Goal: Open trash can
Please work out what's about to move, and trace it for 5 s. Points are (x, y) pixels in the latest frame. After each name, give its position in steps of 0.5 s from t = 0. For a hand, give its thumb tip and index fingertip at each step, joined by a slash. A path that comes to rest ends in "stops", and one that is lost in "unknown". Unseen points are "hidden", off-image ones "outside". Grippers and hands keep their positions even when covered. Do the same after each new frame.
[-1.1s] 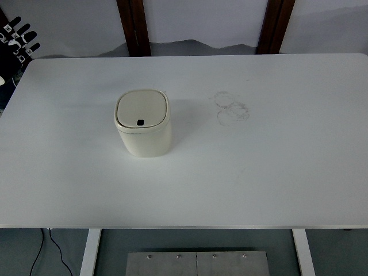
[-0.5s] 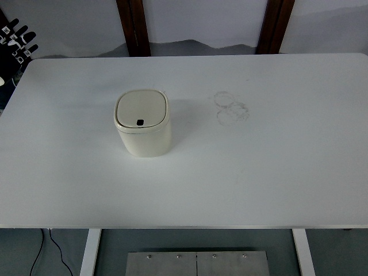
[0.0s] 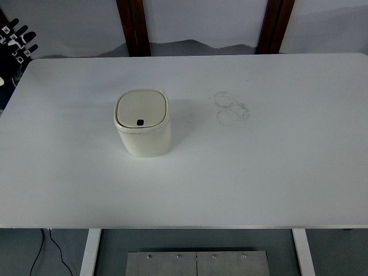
small cream trash can with hinged lid: (143, 122) (143, 122) (143, 122) (143, 122) (143, 122) (143, 122) (143, 122) (143, 122) (143, 122) (143, 122) (142, 114)
black and white robot hand: (35, 34)/(17, 20) (42, 30)/(25, 17) (88, 52)/(76, 40) (125, 72)/(118, 43) (142, 100)/(144, 65) (143, 114)/(147, 80) (140, 125)/(147, 92) (145, 135)/(153, 102) (147, 138)/(154, 106) (151, 120)/(159, 86) (148, 88)/(152, 53)

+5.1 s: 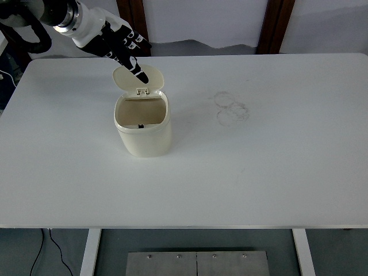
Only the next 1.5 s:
black and white robot hand: (147, 82)/(150, 47) (139, 43)/(137, 8) outside outside

